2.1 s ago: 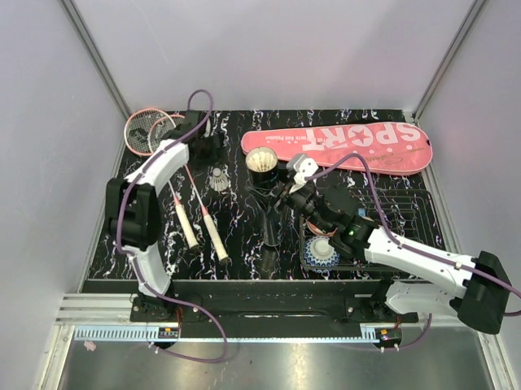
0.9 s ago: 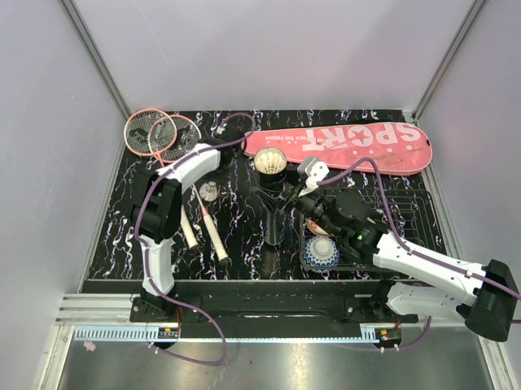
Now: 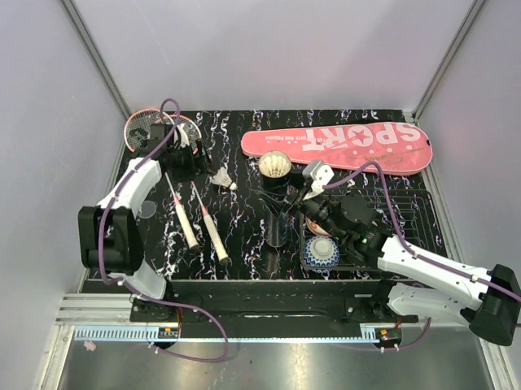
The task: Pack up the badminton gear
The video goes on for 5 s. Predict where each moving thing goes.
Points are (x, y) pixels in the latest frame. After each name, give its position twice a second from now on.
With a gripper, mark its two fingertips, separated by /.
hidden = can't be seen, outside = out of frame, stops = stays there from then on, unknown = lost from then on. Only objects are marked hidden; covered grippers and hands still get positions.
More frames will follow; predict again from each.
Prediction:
white shuttlecock: (223, 180) (229, 174) (229, 177) (226, 175) (185, 129) (203, 154) (215, 158) (225, 164) hidden hidden (237, 160)
black shuttlecock tube: (276, 201) (274, 202) (272, 204) (270, 201) (262, 183) (255, 187) (250, 189) (253, 192) stops
robot's left gripper: (197, 179)/(216, 173) (217, 162)/(229, 156) (225, 166)/(229, 164) (228, 170)/(228, 170) (180, 124)/(180, 124) (204, 156)/(204, 156) (224, 166)/(225, 168) (210, 157)/(228, 172) (223, 162)/(241, 171) (193, 157)/(220, 164) (121, 172)/(151, 157)
robot's right gripper: (257, 188)/(273, 170) (256, 190)/(271, 172) (254, 191)/(269, 173) (252, 193)/(267, 174) (237, 174)/(250, 155) (227, 184)/(235, 163) (224, 190)/(229, 167) (228, 192)/(234, 169) (231, 193)/(237, 170) (233, 194)/(238, 172) (232, 186)/(242, 166)

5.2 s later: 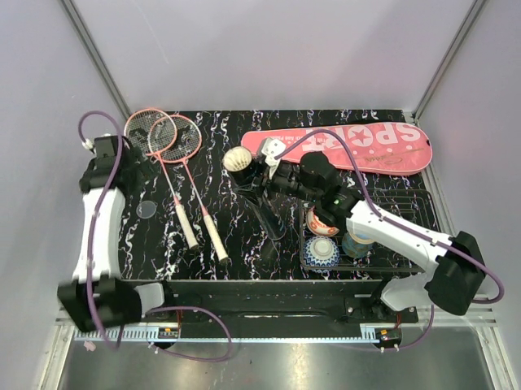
white shuttlecock: (237, 160) (247, 165) (249, 167) (249, 165) (239, 154) (232, 155) (230, 168) (231, 180) hidden hidden hidden
black shuttlecock tube: (256, 193) (262, 198) (263, 200) (262, 199) (257, 194) (256, 192) (259, 196) (262, 201) (265, 203) (266, 205) (267, 208)
clear round tube lid: (147, 210) (147, 210) (148, 209) (150, 210) (173, 164) (200, 147) (218, 163) (227, 177) (233, 186) (236, 192) (236, 198)
robot's left gripper: (129, 192)/(153, 175) (150, 204)/(164, 191) (152, 207)/(163, 196) (158, 203)/(158, 203) (163, 173)/(163, 173) (224, 156)/(224, 156) (221, 174)/(221, 174) (232, 190)/(232, 190) (238, 200)/(238, 200) (243, 206)/(243, 206) (245, 209)/(245, 209)
robot's right gripper: (234, 188)/(243, 167) (242, 194)/(252, 173) (244, 195)/(253, 174) (243, 193)/(253, 173) (236, 184)/(247, 166) (232, 182)/(242, 163) (234, 196)/(239, 174) (239, 207)/(240, 184) (242, 211)/(242, 187) (245, 215)/(244, 191) (244, 218)/(243, 193)

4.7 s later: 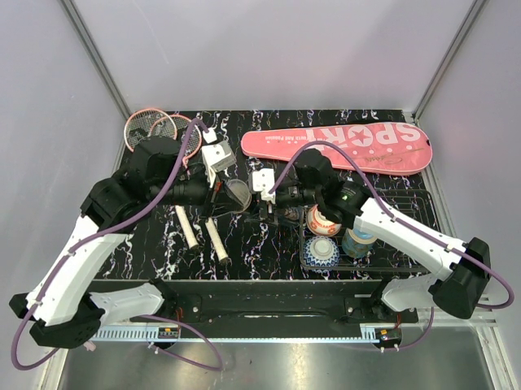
black shuttlecock tube: (267, 206) (268, 209) (270, 206) (272, 206) (273, 205) (273, 206) (272, 207) (269, 213) (263, 219) (254, 219) (259, 210)
clear round tube lid: (238, 195) (234, 200) (237, 202) (238, 202) (238, 205) (235, 209) (235, 214) hidden hidden hidden hidden
robot's left gripper: (244, 207)/(244, 207) (243, 211)/(243, 211) (239, 217)/(239, 217) (244, 218)/(244, 218) (241, 219)/(241, 219) (241, 221)/(241, 221) (243, 227)/(243, 227) (241, 243)/(241, 243) (240, 245)/(243, 255) (231, 253)/(235, 263) (218, 246)/(227, 258)
robot's right gripper: (245, 216)/(244, 192) (243, 219)/(243, 194) (245, 218)/(244, 194) (246, 218)/(246, 193) (245, 222)/(244, 197) (242, 226)/(240, 201) (242, 229)/(240, 204) (242, 240)/(237, 216) (236, 240)/(232, 215) (235, 244)/(230, 220) (232, 238)/(229, 215)

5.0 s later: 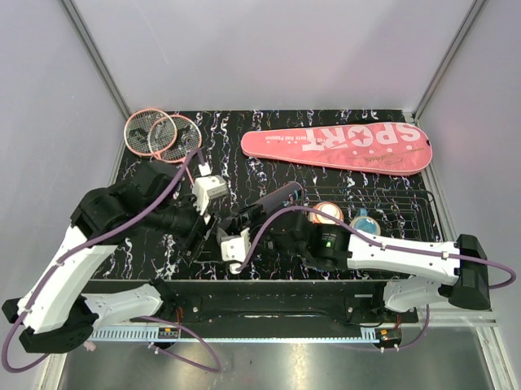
black shuttlecock tube: (260, 210) (250, 202) (244, 191) (268, 200) (269, 219) (267, 222) (257, 220) stops
clear round tube lid: hidden (211, 198) (217, 150) hidden hidden hidden (258, 166) stops
robot's left gripper: (217, 243)/(227, 256) (166, 178)/(194, 193) (146, 167)/(180, 169) (177, 178)/(210, 181) (185, 185)/(215, 185) (192, 180)/(220, 179) (218, 172)/(236, 162) (237, 149)/(252, 139) (242, 155)/(259, 147) (239, 138)/(257, 131) (251, 138)/(260, 133)
robot's right gripper: (231, 237)/(228, 214) (211, 215)/(216, 189) (219, 178)/(231, 160) (258, 169)/(274, 171) (261, 184)/(278, 188) (260, 186)/(282, 190) (265, 148)/(289, 153) (355, 134)/(369, 154) (358, 151)/(373, 170) (353, 150)/(368, 168) (341, 142)/(356, 159)

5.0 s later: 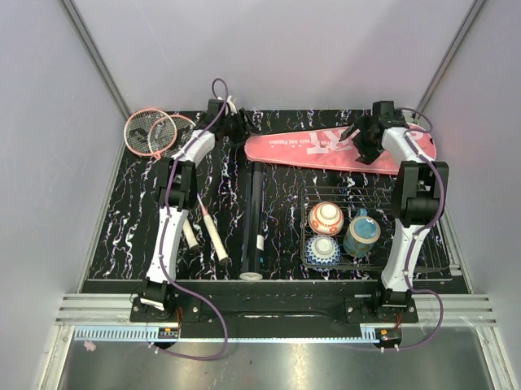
pink racket bag: (349, 149) (354, 149) (346, 146) (335, 134) (335, 134) (337, 137) (334, 140) (328, 141) (314, 134) (306, 146) (304, 154)
robot's left gripper: (251, 138)/(260, 133) (258, 142)/(262, 140) (254, 130)/(254, 130) (256, 102)/(256, 102) (268, 114)/(268, 114) (274, 116)/(274, 116) (277, 122)/(277, 122) (271, 133)/(272, 134) (249, 130)/(263, 132) (269, 139)/(286, 136) (284, 148)/(298, 144)
robot's right gripper: (341, 142)/(356, 159) (325, 142)/(337, 160) (322, 131)/(333, 150) (324, 113)/(340, 131) (321, 105)/(341, 120) (307, 111)/(323, 122) (302, 117)/(309, 123) (305, 121)/(305, 121) (306, 112)/(306, 112) (303, 130)/(303, 130) (304, 144)/(304, 144)

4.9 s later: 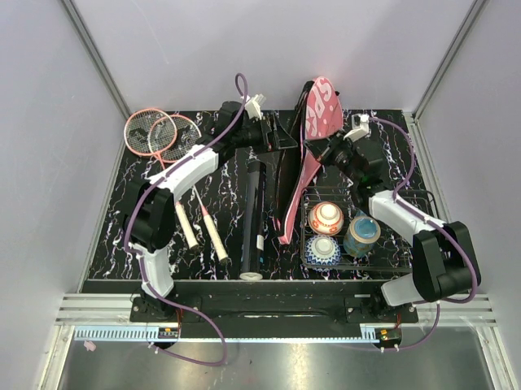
pink racket bag: (304, 153) (301, 159) (294, 163) (289, 165) (289, 168) (288, 168) (287, 170) stops
robot's left gripper: (282, 148)/(296, 144) (289, 152)/(296, 150) (291, 153)/(291, 153) (293, 154)/(293, 154) stops
robot's right gripper: (304, 141)/(304, 141) (305, 151)/(305, 151) (307, 154)/(312, 156) (303, 131)/(321, 138) (302, 133)/(319, 140) (302, 135)/(320, 142) (301, 137)/(314, 143) (295, 137)/(312, 144) (295, 137)/(310, 144) (299, 142)/(309, 147) (307, 136)/(310, 137)

